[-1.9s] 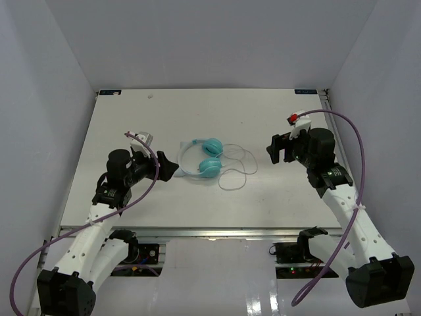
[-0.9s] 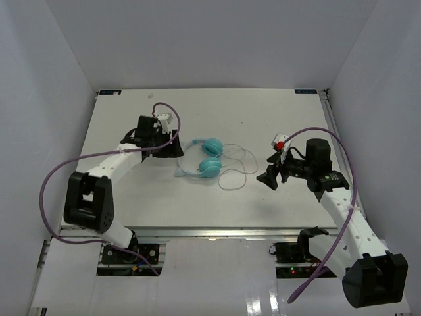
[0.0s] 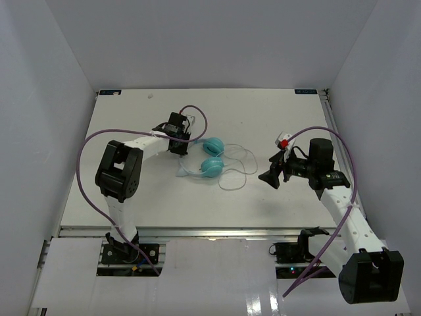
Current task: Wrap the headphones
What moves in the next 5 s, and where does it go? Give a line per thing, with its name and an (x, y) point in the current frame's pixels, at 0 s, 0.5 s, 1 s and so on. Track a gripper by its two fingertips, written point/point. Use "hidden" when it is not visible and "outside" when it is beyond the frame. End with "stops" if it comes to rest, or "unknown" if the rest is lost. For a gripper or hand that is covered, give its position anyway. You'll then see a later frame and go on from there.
teal cat-ear headphones: (203, 158) (200, 163) (197, 164) (194, 160) (197, 151) (196, 131) (181, 112) (182, 111) (186, 119) (186, 116) (182, 104)
thin white headphone cable: (237, 167) (237, 174) (237, 178) (237, 177) (236, 176) (237, 174) (232, 166) (233, 155) (226, 170) (224, 169) (223, 163)
robot's left gripper: (183, 153)/(185, 153) (180, 166)/(183, 166) (169, 160)/(172, 160) (165, 152)/(168, 152) (169, 148)/(172, 148) (168, 133)/(171, 133) (157, 119)/(159, 118) (162, 114)/(164, 113) (166, 117)/(168, 117) (167, 115)/(169, 115) (163, 108)/(165, 107)
robot's right gripper: (258, 176)/(268, 160) (258, 177)/(266, 161) (245, 161)/(245, 138) (231, 168)/(226, 144) (229, 171)/(224, 149) (233, 179)/(229, 164) (235, 175)/(232, 162) (234, 172)/(232, 153) (231, 165)/(228, 146) (224, 186)/(217, 168) (220, 184)/(216, 173)

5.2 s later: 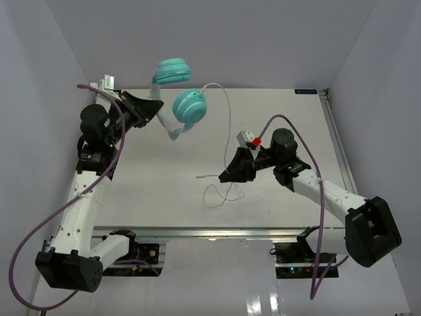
teal cat-ear headphones: (179, 97) (166, 97) (172, 130) (209, 158) (230, 169) (241, 174) (245, 172) (248, 182) (251, 181) (252, 176) (248, 173)
thin white headphone cable: (223, 160) (233, 147) (253, 132) (252, 139) (251, 152) (246, 164) (250, 163) (249, 168) (250, 167) (251, 164) (248, 160)
robot's left gripper: (159, 102)/(161, 101) (140, 104)/(143, 103) (145, 130)/(148, 130) (189, 150)/(192, 151) (212, 154)/(215, 156) (223, 155)/(226, 157) (227, 154)/(229, 156) (232, 167)/(234, 169) (236, 164)/(238, 166) (235, 157)/(237, 160) (224, 161)/(227, 163)
robot's right gripper: (219, 180)/(218, 178) (241, 147)/(241, 147) (280, 105)/(280, 105) (252, 85)/(252, 85) (232, 106)/(232, 106) (230, 114)/(230, 114) (226, 111)/(226, 111) (220, 117)/(220, 116) (217, 120)/(217, 120) (217, 122)/(217, 122) (216, 113)/(216, 113)

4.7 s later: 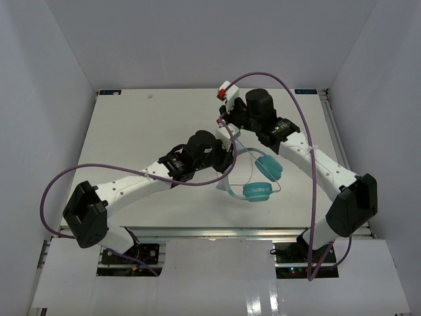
teal cat-ear headphones: (251, 174) (244, 173) (243, 172) (243, 171) (241, 168) (241, 164) (240, 156) (238, 151) (239, 151) (241, 155) (240, 159)
thin white headphone cable: (251, 162) (245, 158) (245, 162) (242, 161) (239, 159) (236, 157) (231, 157) (227, 156) (224, 156) (224, 157) (227, 148)
robot's left gripper: (232, 157)/(235, 159) (223, 159)/(225, 161) (223, 157)/(225, 159) (222, 160)/(225, 162) (219, 154)/(222, 156) (217, 145)/(220, 147) (216, 135)/(219, 137) (209, 130)/(213, 131) (205, 126)/(209, 128) (220, 132)/(223, 134) (217, 135)/(220, 138)
robot's right gripper: (217, 121)/(217, 121) (215, 114)/(215, 113) (214, 120)/(214, 119) (203, 124)/(203, 124) (204, 119)/(204, 119) (195, 123)/(195, 123) (190, 118)/(190, 118) (186, 117)/(186, 117) (182, 112)/(183, 112) (182, 119)/(182, 119) (197, 107)/(197, 107)

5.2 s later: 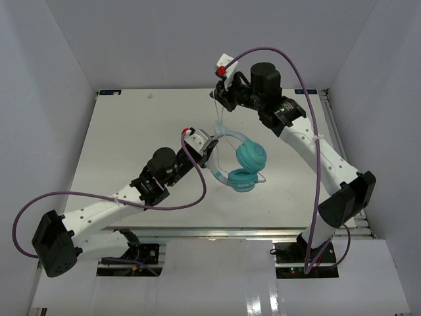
teal cat-ear headphones: (239, 159) (237, 163) (228, 159) (225, 160) (228, 154) (231, 142) (231, 126) (226, 113) (223, 106) (211, 93) (199, 87)
thin white headphone cable: (228, 143) (231, 141) (236, 136) (236, 136) (235, 139) (237, 136) (228, 141) (220, 142) (215, 140) (212, 135) (211, 131)
robot's left gripper: (216, 137)/(218, 140) (213, 142)/(216, 145) (202, 143)/(205, 145) (199, 147)/(202, 149) (198, 145)/(201, 146) (201, 127)/(204, 129) (202, 118)/(205, 119) (190, 102)/(194, 103) (186, 96)/(190, 96) (174, 87)/(178, 87) (163, 83)/(167, 83)
robot's right gripper: (209, 95)/(209, 95) (217, 93)/(217, 93) (241, 91)/(241, 91) (243, 93)/(243, 93) (245, 100)/(245, 99) (232, 115)/(232, 115) (211, 128)/(211, 128) (200, 154)/(199, 153) (197, 168)/(196, 168) (202, 180)/(202, 180) (205, 179)/(205, 179)

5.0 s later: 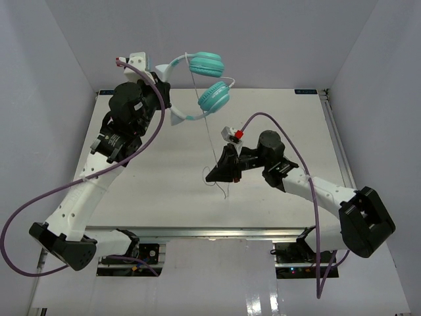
teal cat-ear headphones: (199, 87) (196, 104) (201, 129) (208, 146) (211, 157) (213, 161) (214, 162) (218, 160) (222, 145) (225, 127) (222, 111)
thin white headphone cable: (211, 130) (209, 135) (217, 146) (221, 146) (220, 151) (222, 156) (222, 153) (223, 150) (222, 142) (226, 128) (223, 121)
robot's left gripper: (163, 83)/(167, 83) (161, 98)/(165, 98) (174, 124)/(177, 125) (187, 135)/(190, 136) (191, 142)/(193, 144) (196, 144)/(198, 146) (199, 146)/(201, 148) (201, 144)/(203, 146) (202, 130)/(204, 132) (204, 111)/(207, 113) (195, 96)/(198, 97)
robot's right gripper: (205, 179)/(205, 179) (211, 166)/(211, 166) (225, 132)/(225, 132) (225, 123)/(225, 123) (232, 117)/(233, 114) (235, 117)/(236, 114) (227, 117)/(228, 117) (226, 123)/(227, 123) (225, 126)/(225, 125) (208, 131)/(208, 130) (210, 151)/(210, 151)

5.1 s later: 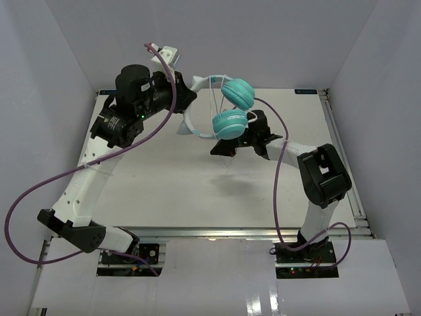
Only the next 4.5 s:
teal cat-ear headphones: (221, 107) (211, 98) (210, 102) (211, 110) (208, 111) (202, 112) (197, 112) (204, 139) (210, 155) (213, 162)
thin white headphone cable: (223, 119) (216, 115) (224, 116) (224, 114) (224, 116) (214, 119) (205, 122) (220, 146) (217, 156) (219, 163)
robot's left gripper: (193, 92)/(196, 94) (179, 86)/(183, 87) (176, 91)/(180, 91) (180, 98)/(183, 99) (175, 98)/(179, 99) (166, 82)/(169, 83) (165, 99)/(169, 99) (181, 129)/(184, 130) (197, 144)/(199, 145) (197, 145)/(200, 147)
robot's right gripper: (210, 152)/(210, 152) (218, 160)/(218, 160) (239, 142)/(239, 142) (247, 125)/(247, 125) (244, 131)/(244, 130) (218, 158)/(218, 158) (213, 151)/(213, 151) (222, 128)/(222, 128) (219, 129)/(219, 126) (228, 128)/(228, 125)

